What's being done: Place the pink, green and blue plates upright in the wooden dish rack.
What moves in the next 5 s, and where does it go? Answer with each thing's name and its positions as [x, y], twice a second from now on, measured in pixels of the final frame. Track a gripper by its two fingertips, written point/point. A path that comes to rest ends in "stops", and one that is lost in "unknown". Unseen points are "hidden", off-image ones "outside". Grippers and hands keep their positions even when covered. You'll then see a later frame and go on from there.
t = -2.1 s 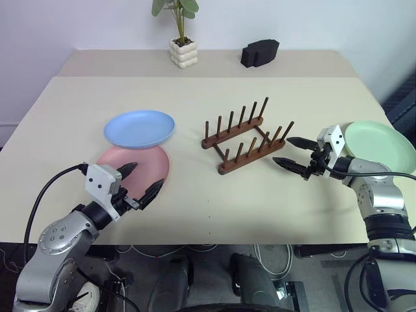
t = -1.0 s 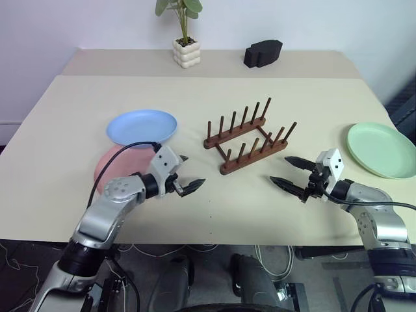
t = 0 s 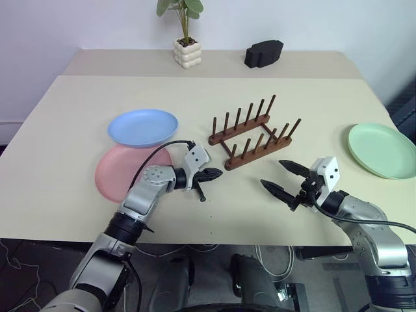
wooden dish rack: [254, 135] [254, 135] [255, 137] [262, 149] [264, 159] [262, 163] [263, 165] stops
left gripper: [221, 171]/[223, 173] [227, 164]/[233, 175] [233, 158]/[241, 175] [233, 172]/[238, 180] [229, 176]/[235, 188] [227, 178]/[231, 194] [224, 178]/[226, 196] [221, 177]/[223, 196] [221, 178]/[223, 200] [221, 178]/[223, 203] [227, 193]/[229, 202]
right gripper: [279, 161]/[261, 180] [280, 160]/[262, 179] [283, 164]/[265, 183] [293, 178]/[276, 197] [301, 187]/[284, 208] [302, 191]/[285, 212] [299, 197]/[289, 211] [295, 199]/[290, 207] [292, 199]/[290, 203] [290, 199]/[289, 201] [289, 197]/[287, 199]

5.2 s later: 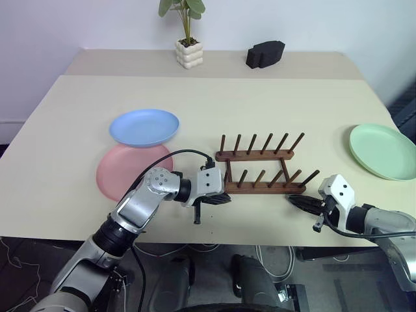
wooden dish rack: [263, 166] [261, 160] [259, 147] [257, 144] stops
pink plate: [133, 173] [133, 173] [133, 173] [133, 173] [133, 173] [132, 174] [129, 175] [126, 184] [133, 180] [141, 118] [171, 82]
left gripper: [230, 198]/[231, 201] [231, 189]/[233, 191] [225, 172]/[227, 175] [203, 161]/[211, 176] [163, 151]/[181, 176] [129, 157]/[144, 171] [111, 166]/[118, 170] [97, 180]/[98, 177] [100, 166]/[102, 164] [99, 99]/[103, 97] [123, 61]/[129, 59]
right gripper: [288, 196]/[287, 198] [286, 186]/[285, 188] [282, 173]/[280, 175] [278, 175]/[277, 177] [271, 180]/[270, 182] [257, 182]/[256, 184] [245, 183]/[244, 186] [237, 183]/[237, 186] [234, 167]/[233, 177] [210, 130]/[209, 160] [188, 109]/[189, 146]

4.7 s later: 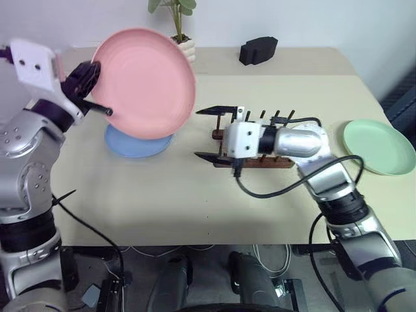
pink plate: [143, 83] [189, 81] [184, 77] [216, 52] [276, 51] [292, 79] [301, 93] [304, 107] [300, 119] stops
left gripper: [95, 64]/[100, 62] [142, 59]/[149, 58] [136, 60]/[145, 60] [67, 41]/[97, 36] [149, 114]/[175, 130] [193, 145]/[214, 169] [198, 149]/[217, 173] [197, 148]/[217, 172] [196, 148]/[216, 172] [198, 149]/[217, 173] [199, 151]/[218, 175]
right gripper: [196, 112]/[194, 153] [183, 106]/[185, 141] [181, 122]/[184, 135] [203, 101]/[206, 109] [271, 74]/[265, 78] [297, 79]/[292, 79] [310, 84]/[306, 83] [316, 92]/[312, 92] [337, 80]/[332, 79] [360, 88]/[355, 87] [360, 111]/[355, 113]

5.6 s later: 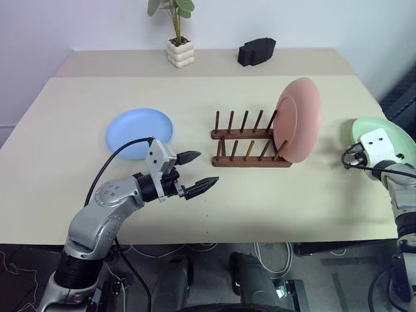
green plate: [387, 144] [381, 15] [269, 30] [263, 62] [265, 88] [264, 112] [265, 120] stops
left gripper: [201, 153]/[219, 177] [201, 151]/[219, 175] [199, 152]/[218, 176] [198, 153]/[216, 176] [198, 153]/[216, 176] [198, 153]/[216, 176] [198, 153]/[217, 176] [183, 142]/[204, 163] [142, 124]/[165, 133] [101, 136]/[111, 130] [107, 135]/[110, 131]
right gripper: [359, 140]/[355, 144] [369, 23]/[356, 24] [284, 35]/[262, 38] [279, 59]/[263, 54] [277, 76]/[265, 73] [276, 86]/[263, 83] [281, 85]/[263, 80] [282, 81]/[258, 87] [256, 72]/[233, 107] [219, 85]/[204, 129] [216, 92]/[201, 135]

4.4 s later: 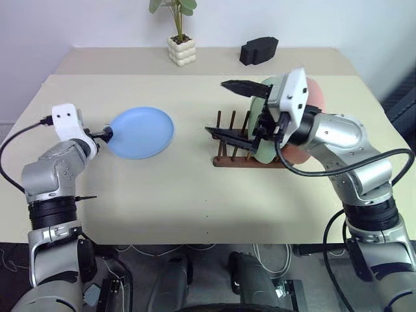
blue plate: [139, 133] [139, 133] [151, 96] [166, 51] [197, 60] [190, 63] [187, 57] [205, 31] [228, 83] [232, 99] [233, 109]
left gripper: [99, 135]/[110, 129] [108, 138]/[114, 134] [110, 90]/[115, 87] [114, 34]/[121, 33] [144, 37]/[153, 36] [136, 35]/[151, 34] [49, 10]/[91, 1] [114, 121]/[144, 133] [158, 146]/[181, 162] [162, 145]/[184, 163] [162, 146]/[185, 163]
right gripper: [220, 84]/[205, 127] [214, 92]/[200, 135] [205, 89]/[194, 131] [191, 85]/[185, 125] [183, 105]/[183, 123] [181, 110]/[184, 118] [177, 104]/[179, 111] [215, 41]/[194, 43] [239, 79]/[224, 76] [241, 89]/[228, 86] [242, 93]/[229, 90]

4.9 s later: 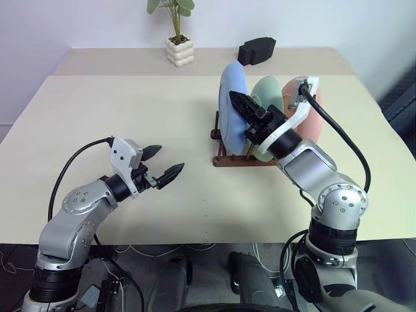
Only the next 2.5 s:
blue plate: [233, 108] [233, 115] [232, 119] stops
left gripper: [162, 146]/[185, 163] [162, 147]/[185, 164] [158, 146]/[181, 162] [136, 136]/[161, 150] [134, 147]/[158, 158] [136, 158]/[161, 168]
right gripper: [241, 94]/[229, 91] [246, 89]/[228, 85] [253, 81]/[231, 84] [266, 55]/[244, 90] [359, 97]/[333, 109] [344, 154]/[320, 159]

